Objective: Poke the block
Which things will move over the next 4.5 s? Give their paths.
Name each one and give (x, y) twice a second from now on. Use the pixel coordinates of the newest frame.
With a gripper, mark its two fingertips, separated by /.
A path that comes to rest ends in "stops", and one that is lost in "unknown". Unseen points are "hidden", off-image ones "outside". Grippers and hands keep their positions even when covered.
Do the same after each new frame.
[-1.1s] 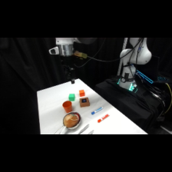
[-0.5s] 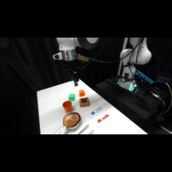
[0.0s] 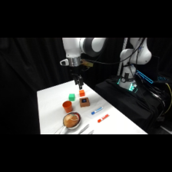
gripper: (77, 84)/(81, 89) (79, 89)/(81, 90) (82, 92)/(82, 92) (83, 96)/(83, 96) (84, 99)/(84, 99) (85, 100)/(85, 100) (84, 100)/(84, 100) (84, 94)/(84, 94) (82, 87)/(84, 90) (80, 83)/(84, 88)

